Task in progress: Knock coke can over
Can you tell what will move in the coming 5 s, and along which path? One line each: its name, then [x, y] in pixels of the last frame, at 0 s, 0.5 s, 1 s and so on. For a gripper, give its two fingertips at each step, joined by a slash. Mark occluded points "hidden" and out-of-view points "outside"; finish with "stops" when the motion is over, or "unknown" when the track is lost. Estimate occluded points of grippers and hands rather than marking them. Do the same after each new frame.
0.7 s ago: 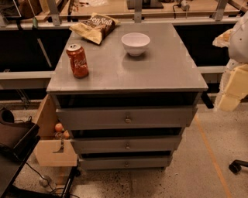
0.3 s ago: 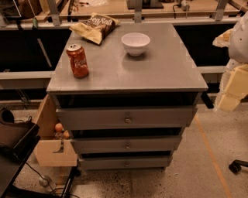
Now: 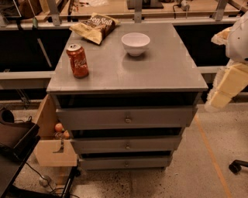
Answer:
robot gripper: [208, 109]/[212, 40] [183, 115]/[198, 56] [164, 108]/[187, 59] [144, 83]/[177, 38] [124, 70]/[159, 28] [102, 64]/[138, 24] [81, 57]/[116, 20] [71, 59]/[104, 25] [63, 62]/[96, 33] [58, 65]/[88, 42] [59, 64]/[79, 48]

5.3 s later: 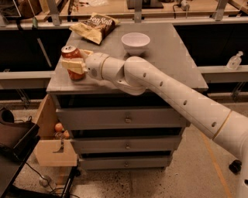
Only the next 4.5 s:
red coke can: [73, 63] [72, 63] [71, 59] [62, 48] [64, 42] [78, 44] [82, 48] [83, 55] [82, 63] [82, 63]
robot gripper: [62, 63]/[74, 52] [61, 62]/[73, 52] [59, 58]/[72, 48] [49, 49]/[61, 37] [51, 47]/[60, 36] [68, 51]/[74, 39] [73, 56]/[78, 44] [74, 62]/[79, 50] [74, 71]/[78, 59] [74, 72]/[78, 59]

